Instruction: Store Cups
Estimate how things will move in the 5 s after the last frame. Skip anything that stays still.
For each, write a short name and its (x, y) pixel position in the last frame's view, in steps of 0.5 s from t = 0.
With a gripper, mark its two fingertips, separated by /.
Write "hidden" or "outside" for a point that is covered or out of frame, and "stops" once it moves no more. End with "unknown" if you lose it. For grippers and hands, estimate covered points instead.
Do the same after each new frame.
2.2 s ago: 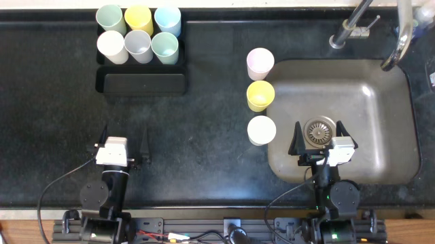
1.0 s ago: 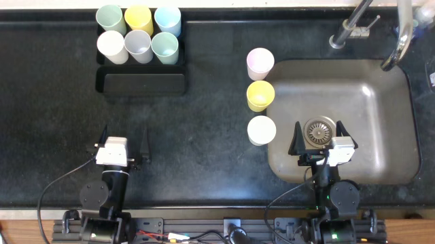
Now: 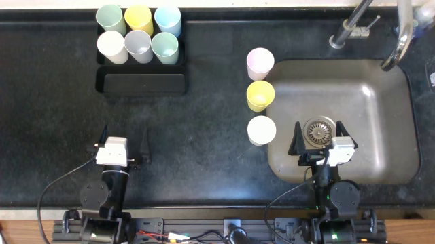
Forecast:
pink cup: (260, 64) (260, 64) (260, 64) (260, 64) (260, 64) (260, 64) (254, 62) (197, 40) (127, 49) (108, 76) (103, 70)
robot's left gripper: (107, 125)/(144, 128) (115, 123)/(151, 129) (164, 9)/(199, 19) (225, 60)/(259, 64) (224, 61)/(257, 60) (222, 64)/(253, 60) (239, 60)/(240, 60) (214, 40)/(215, 39) (95, 71)/(95, 71) (88, 87)/(88, 87) (88, 78)/(88, 78)

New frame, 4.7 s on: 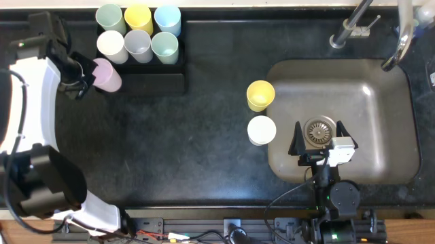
yellow cup: (260, 96) (260, 96) (260, 96) (260, 96) (260, 96) (260, 96) (260, 96) (245, 82) (148, 64) (132, 65) (134, 67)
robot's left gripper: (90, 84)/(90, 83) (90, 79)/(90, 79) (96, 80)/(96, 80) (91, 95)/(110, 69) (194, 61)/(231, 55) (229, 97)/(263, 96) (228, 101)/(260, 98) (237, 87)/(237, 87) (131, 71)/(131, 71) (118, 73)/(119, 73) (122, 75)/(122, 75)

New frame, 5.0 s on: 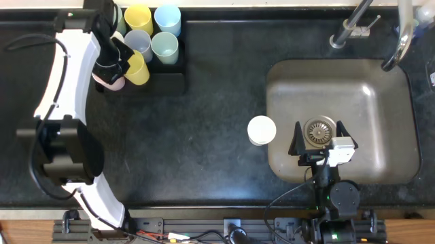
robot's left gripper: (122, 75)/(122, 75) (124, 80)/(124, 79) (117, 88)/(134, 68) (107, 82)/(130, 54) (86, 145)/(123, 132) (103, 123)/(139, 124) (105, 126)/(141, 127) stops
robot's right gripper: (299, 123)/(337, 121) (299, 123)/(337, 121) (299, 123)/(337, 121) (299, 123)/(337, 121) (299, 123)/(337, 121) (299, 123)/(337, 121) (299, 123)/(337, 121) (299, 123)/(337, 121) (303, 123)/(343, 121) (283, 129)/(320, 118) (267, 130)/(296, 113)

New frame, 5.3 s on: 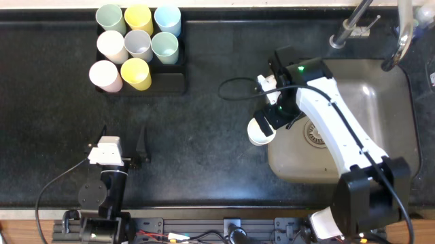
white cup: (262, 130) (264, 127) (235, 103) (170, 39) (164, 65) (164, 75) (167, 76) (170, 78) (172, 77) stops
robot's right gripper: (265, 130)/(293, 113) (278, 121)/(279, 120) (266, 96)/(266, 96) (185, 27)/(185, 27) (173, 58)/(173, 58) (177, 67)/(177, 67) (181, 71)/(181, 71) (183, 69)/(183, 69) (183, 73)/(186, 71) (172, 75)/(196, 53) (241, 13)/outside

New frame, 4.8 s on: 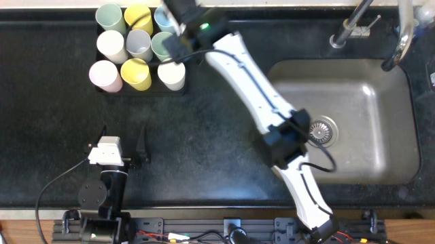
robot's right gripper: (181, 43)/(210, 23) (308, 39)/(360, 31) (326, 111)/(367, 120) (331, 115)/(370, 127) (327, 119)/(363, 131) (327, 119)/(364, 131) (298, 123)/(333, 122) stops

